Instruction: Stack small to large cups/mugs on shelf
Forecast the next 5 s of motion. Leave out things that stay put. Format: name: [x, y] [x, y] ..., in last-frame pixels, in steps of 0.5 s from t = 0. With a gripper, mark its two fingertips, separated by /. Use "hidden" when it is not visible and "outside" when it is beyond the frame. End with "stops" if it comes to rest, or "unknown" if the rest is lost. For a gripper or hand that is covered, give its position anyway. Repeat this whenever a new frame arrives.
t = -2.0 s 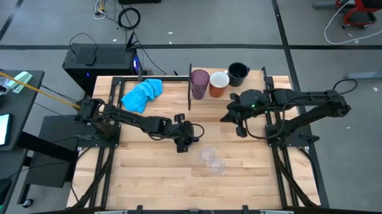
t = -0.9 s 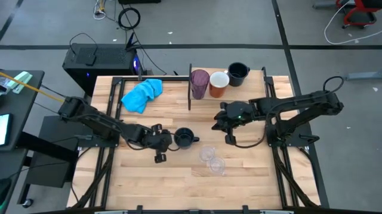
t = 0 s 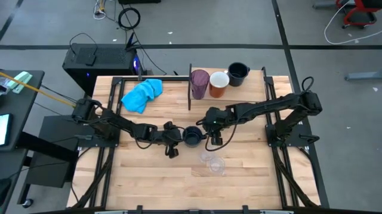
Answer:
dark gray mug: [193, 137] [196, 136] [196, 136] [197, 136] [198, 135] [208, 132] [221, 123] [232, 113] [238, 103] [239, 97] [239, 93]
robot's right gripper: [206, 134]/[206, 127] [209, 136]/[209, 129] [209, 137]/[209, 131] [207, 138]/[207, 133] [206, 136]/[206, 134] [216, 132]/[216, 130] [234, 127]/[234, 125] [244, 115]/[244, 113] [249, 107]/[249, 105] [247, 98]/[248, 96] [249, 95]/[249, 93]

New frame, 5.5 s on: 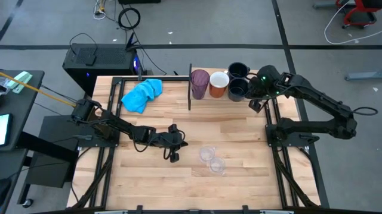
robot's right gripper: [247, 95]/[247, 93] [245, 96]/[246, 93] [246, 95]/[248, 92] [246, 95]/[249, 90] [247, 93]/[250, 87] [248, 95]/[251, 88] [249, 100]/[251, 94] [247, 105]/[249, 99] [247, 97]/[249, 91] stops

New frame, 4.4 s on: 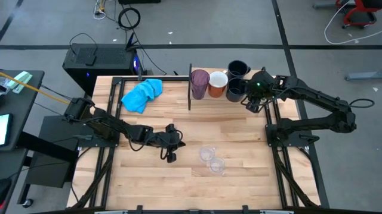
robot's left gripper: [185, 145]/[185, 145] [185, 145]/[185, 145] [185, 145]/[185, 145] [185, 145]/[185, 145] [185, 145]/[185, 145] [185, 145]/[185, 146] [179, 132]/[179, 133] [181, 112]/[182, 112] [183, 112]/[183, 112] [183, 116]/[183, 117] [183, 119]/[183, 119]
robot's right gripper: [247, 97]/[249, 92] [247, 96]/[249, 91] [249, 91]/[251, 86] [250, 90]/[253, 85] [245, 106]/[247, 102] [240, 113]/[241, 108] [237, 121]/[238, 116] [236, 117]/[237, 112] [234, 114]/[236, 110] [235, 112]/[237, 107] [235, 104]/[236, 102]

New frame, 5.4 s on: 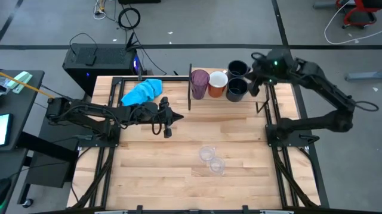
robot's right gripper: [244, 77]/[244, 77] [245, 67]/[245, 67] [247, 56]/[247, 56] [250, 54]/[250, 54] [249, 54]/[249, 54] [249, 54]/[249, 54] [249, 54]/[249, 53] [247, 51]/[247, 51] [247, 49]/[247, 49] [246, 49]/[246, 49] [242, 49]/[243, 49]

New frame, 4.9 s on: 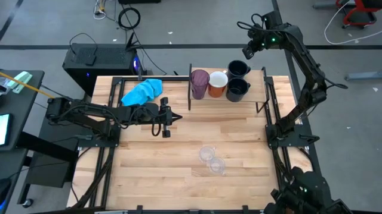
robot's right gripper: [244, 48]/[245, 48] [237, 61]/[238, 60] [236, 72]/[236, 71] [234, 72]/[234, 71] [234, 71]/[235, 68] [234, 70]/[235, 67] [235, 69]/[236, 66] [235, 68]/[236, 64] [236, 66]/[237, 62] [236, 66]/[237, 62] [235, 71]/[236, 67]

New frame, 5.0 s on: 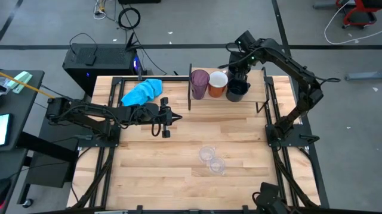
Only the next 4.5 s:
robot's right gripper: [235, 71]/[236, 67] [235, 72]/[236, 68] [235, 70]/[236, 66] [236, 68]/[237, 64] [235, 67]/[237, 64] [235, 67]/[237, 64] [236, 68]/[238, 65] [237, 67]/[239, 63] [236, 69]/[237, 65] [233, 89]/[233, 85]

